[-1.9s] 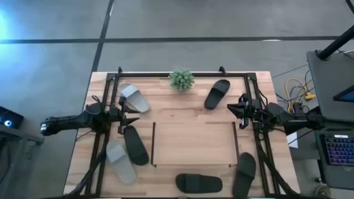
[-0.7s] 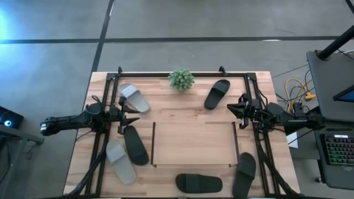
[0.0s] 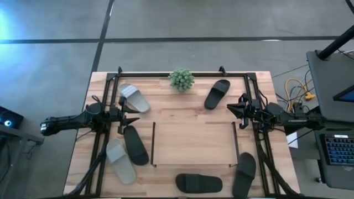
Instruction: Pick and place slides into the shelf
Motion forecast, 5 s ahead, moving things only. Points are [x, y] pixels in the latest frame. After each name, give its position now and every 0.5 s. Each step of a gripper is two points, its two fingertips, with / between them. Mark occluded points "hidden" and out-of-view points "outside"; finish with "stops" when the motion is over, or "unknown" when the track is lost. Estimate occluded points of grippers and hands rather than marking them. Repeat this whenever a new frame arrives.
robot's right gripper: [226, 106]/[226, 105] [227, 106]/[227, 105] [231, 97]/[230, 98] [233, 87]/[233, 87] [222, 87]/[223, 87] [224, 90]/[229, 87] [224, 91]/[229, 86] [224, 87]/[228, 81] [226, 88]/[230, 82] [224, 90]/[228, 84] [214, 88]/[220, 85]

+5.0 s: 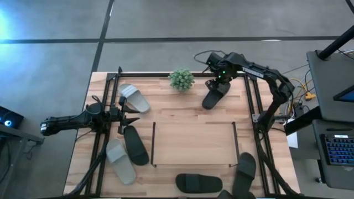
black slide sandal: [216, 95] [216, 95] [216, 95] [216, 95] [216, 95] [215, 96] [215, 96] [214, 97] [216, 99] [218, 100] [207, 109]
robot's right gripper: [214, 88]/[220, 85] [220, 82]/[227, 79] [220, 93]/[225, 88] [218, 95]/[223, 89] [220, 95]/[225, 89] [219, 92]/[223, 87] [225, 94]/[227, 91] [221, 90]/[221, 90] [219, 90]/[219, 90] [221, 93]/[221, 93] [207, 95]/[207, 95]

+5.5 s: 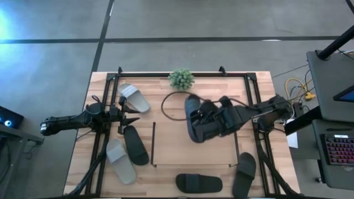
black slide sandal: [195, 119] [201, 131] [207, 144] [207, 146] [207, 147] [207, 147] [207, 147] [205, 147] stops
robot's right gripper: [203, 109]/[203, 109] [207, 126]/[207, 126] [214, 134]/[214, 133] [213, 143]/[216, 138] [215, 150]/[219, 142] [227, 148]/[227, 148] [225, 155]/[225, 155] [217, 157]/[217, 157] [219, 155]/[219, 155] [227, 160]/[227, 160] [253, 185]/[253, 185]

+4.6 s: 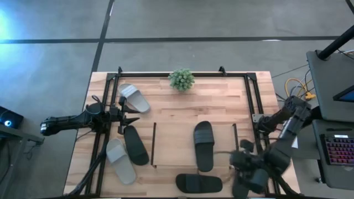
black slide sandal: [244, 176] [244, 176] [244, 176] [244, 176] [245, 175] [245, 176] [245, 178] [248, 188] [247, 196] [228, 174] [219, 162]
robot's right gripper: [230, 165]/[230, 165] [255, 187]/[255, 187] [255, 185]/[256, 184] [252, 177]/[256, 171] [249, 174]/[253, 168] [244, 168]/[247, 165] [245, 165]/[246, 164] [245, 178]/[245, 178] [249, 189]/[249, 189] [224, 158]/[224, 157] [217, 147]/[217, 147]

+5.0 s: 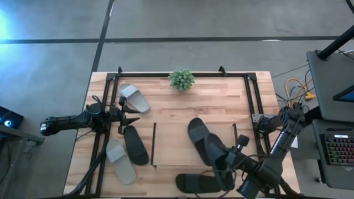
black slide sandal: [219, 162] [218, 149] [221, 147] [227, 139] [227, 142] [221, 151] stops
robot's right gripper: [217, 147]/[217, 147] [214, 134]/[214, 134] [217, 133]/[217, 133] [224, 124]/[224, 123] [225, 128]/[225, 128] [214, 141]/[214, 141] [218, 136]/[218, 136] [217, 144]/[217, 141] [219, 151]/[222, 143] [220, 145]/[223, 137] [223, 147]/[226, 138]

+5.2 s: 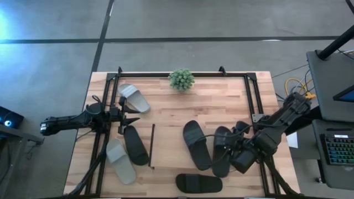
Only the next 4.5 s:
black slide sandal: [197, 145] [197, 145] [197, 145] [197, 145] [197, 145] [197, 147] [197, 149] [199, 149] [203, 151] [207, 152]
robot's right gripper: [224, 146]/[227, 137] [227, 152]/[229, 143] [217, 158]/[219, 149] [195, 141]/[196, 134] [189, 124]/[191, 121] [200, 129]/[200, 128] [190, 128]/[190, 127] [182, 144]/[182, 143] [192, 140]/[192, 140] [195, 148]/[195, 147]

